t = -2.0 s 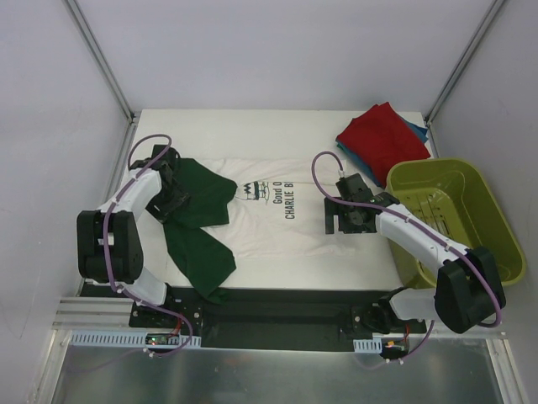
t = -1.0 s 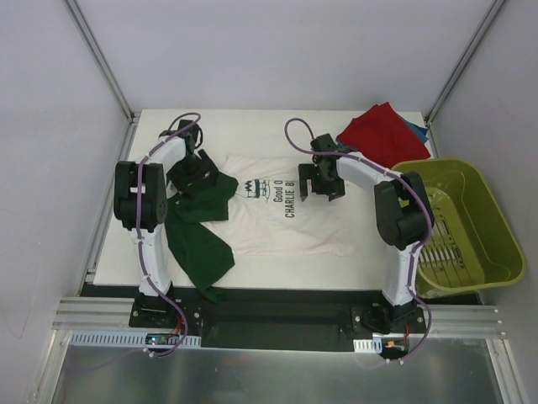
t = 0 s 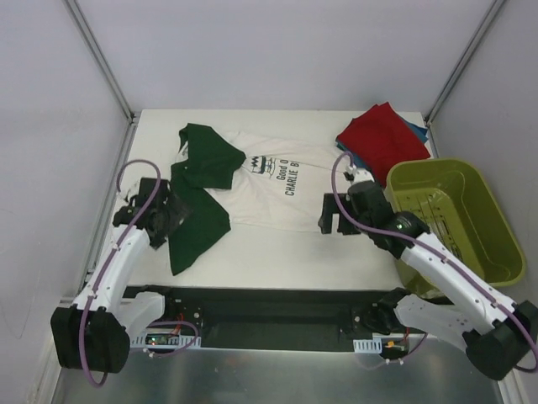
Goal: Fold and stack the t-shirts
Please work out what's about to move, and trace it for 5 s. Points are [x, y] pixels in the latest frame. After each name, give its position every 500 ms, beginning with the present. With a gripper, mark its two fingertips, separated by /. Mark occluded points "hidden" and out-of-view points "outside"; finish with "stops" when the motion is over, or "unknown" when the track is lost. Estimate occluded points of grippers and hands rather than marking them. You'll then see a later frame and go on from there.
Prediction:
white t-shirt with dark green sleeves: [250, 189] [250, 189] [250, 189] [250, 191] [249, 194] [249, 194] [247, 200] [247, 200] [250, 194] [253, 186] [255, 182]
robot's left gripper: [165, 237]/[187, 215] [169, 269]/[179, 254] [181, 258]/[182, 257] [174, 262]/[175, 261] [172, 267]/[172, 266] [169, 263]/[170, 262] [165, 266]/[165, 265] [171, 257]/[172, 256] [176, 198]/[176, 197] [181, 150]/[182, 149] [185, 150]/[185, 149]
robot's right gripper: [320, 221]/[348, 220] [339, 242]/[367, 246] [338, 251]/[367, 256] [332, 243]/[359, 246] [330, 243]/[351, 245] [337, 240]/[346, 241] [342, 247]/[342, 247] [340, 246]/[340, 246] [341, 214]/[341, 214] [343, 190]/[343, 190] [330, 199]/[339, 199]

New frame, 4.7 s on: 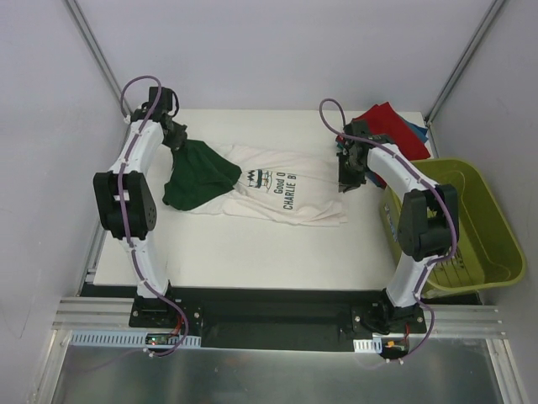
white t-shirt with dark green sleeves: [255, 182] [255, 182] [255, 182] [255, 182] [255, 185] [258, 201] [260, 208] [262, 203] [265, 193] stops
robot's left gripper: [183, 143]/[183, 143] [186, 151]/[186, 150] [186, 155]/[186, 154] [184, 157]/[185, 157] [173, 177]/[174, 176] [159, 231]/[160, 230] [152, 245]/[152, 244] [159, 190]/[159, 189] [181, 139]/[182, 137] [179, 164]/[197, 143] [200, 203]/[221, 185]
robot's right gripper: [340, 190]/[343, 190] [329, 209]/[343, 210] [329, 206]/[340, 207] [334, 209]/[337, 209] [340, 218]/[340, 218] [350, 251]/[350, 251] [354, 257]/[355, 257] [358, 221]/[358, 221] [354, 196]/[356, 196] [337, 189]/[363, 191] [309, 217]/[334, 218]

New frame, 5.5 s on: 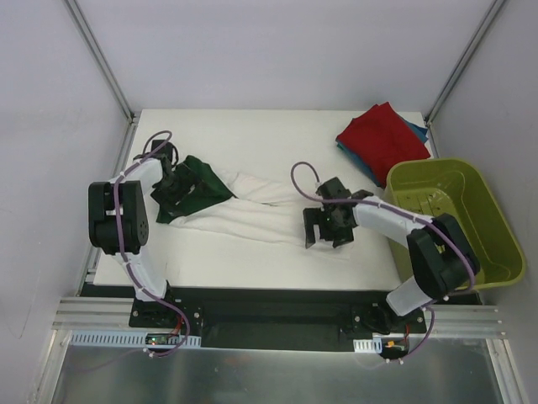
white t-shirt with dark green sleeves: [254, 210] [259, 216] [287, 206] [292, 205] [292, 205] [292, 205] [291, 208] [290, 221] [287, 220] [289, 204] [289, 194]
robot's left gripper: [183, 215]/[202, 195] [222, 162]/[242, 146] [276, 137]/[293, 123] [240, 141]/[263, 130] [242, 270]/[268, 267] [259, 280]/[275, 279] [262, 285]/[263, 285] [254, 300]/[255, 300] [254, 302]/[255, 302] [258, 234]/[259, 234] [265, 193]/[266, 193]
robot's right gripper: [307, 246]/[333, 245] [263, 306]/[285, 292] [295, 248]/[320, 241] [320, 256]/[349, 255] [325, 275]/[353, 279] [320, 277]/[343, 281] [317, 286]/[318, 286] [313, 304]/[314, 304] [315, 306]/[316, 306] [316, 243]/[316, 243] [318, 205]/[318, 205]

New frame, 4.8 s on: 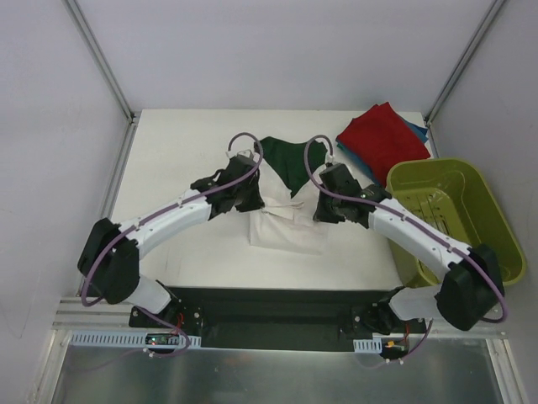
white t-shirt with dark green sleeves: [289, 195] [289, 193] [289, 193] [289, 193] [289, 193] [289, 193] [289, 193] [286, 202] [286, 219] [291, 229] [292, 224]
robot's left gripper: [262, 204]/[263, 204] [261, 191]/[271, 189] [247, 197]/[272, 192] [226, 242]/[250, 235] [225, 245]/[248, 238] [233, 246]/[254, 238] [255, 239]/[256, 238] [254, 242]/[255, 242] [247, 261]/[248, 261] [247, 242]/[248, 242] [246, 209]/[247, 209]
robot's right gripper: [316, 217]/[317, 217] [313, 201]/[317, 201] [307, 193]/[332, 198] [286, 220]/[312, 219] [286, 163]/[311, 163] [313, 220]/[340, 222] [320, 249]/[332, 252] [315, 246]/[315, 246] [321, 267]/[321, 267] [337, 255]/[337, 255] [338, 223]/[338, 223]

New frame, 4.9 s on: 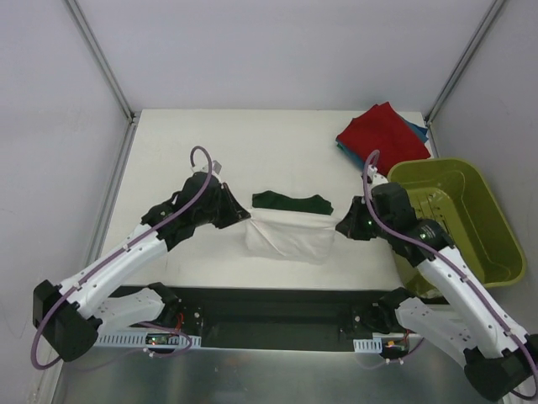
white t-shirt with dark green sleeves: [291, 227] [295, 211] [301, 202] [305, 201] [305, 201] [303, 201] [300, 206] [299, 207] [301, 206] [304, 217] [301, 237]
robot's left gripper: [246, 214]/[247, 213] [256, 179]/[257, 179] [273, 166]/[276, 165] [269, 167]/[284, 164] [286, 172]/[286, 172] [277, 210]/[277, 210] [264, 240]/[264, 240] [270, 215]/[273, 214] [282, 180]/[283, 180] [274, 196]/[275, 196] [259, 219]/[261, 218]
robot's right gripper: [339, 228]/[339, 228] [339, 198]/[339, 198] [344, 190]/[344, 190] [340, 185]/[355, 190] [310, 192]/[334, 198] [304, 217]/[325, 227] [307, 221]/[329, 230] [313, 216]/[335, 219] [306, 180]/[327, 188] [309, 182]/[330, 190] [307, 213]/[332, 216]

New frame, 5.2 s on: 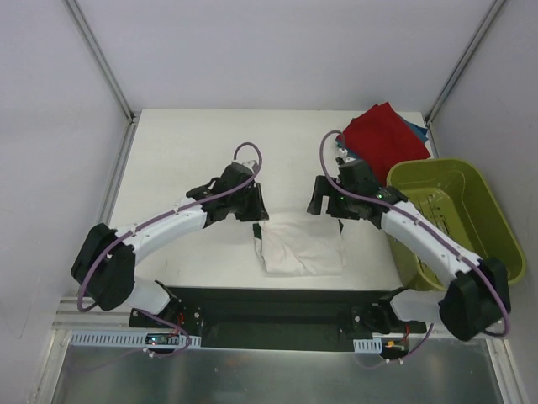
white t-shirt with dark green sleeves: [299, 243] [301, 243] [300, 244] [299, 245] [299, 244] [299, 243] [296, 240] [298, 220] [307, 179] [332, 138] [346, 101]
robot's left gripper: [265, 218]/[269, 217] [272, 262]/[273, 262] [269, 262]/[276, 262] [235, 247]/[261, 241] [258, 248]/[266, 246] [264, 246]/[266, 245] [265, 243]/[267, 242] [257, 231]/[271, 227] [241, 228]/[265, 221] [229, 228]/[254, 221] [226, 224]/[252, 216]
robot's right gripper: [309, 210]/[336, 213] [309, 241]/[332, 246] [306, 239]/[331, 241] [332, 234]/[360, 235] [324, 244]/[350, 246] [314, 242]/[337, 246] [312, 244]/[314, 244] [317, 220]/[320, 219] [326, 173]/[328, 172] [343, 136]/[345, 135] [358, 93]/[361, 92]

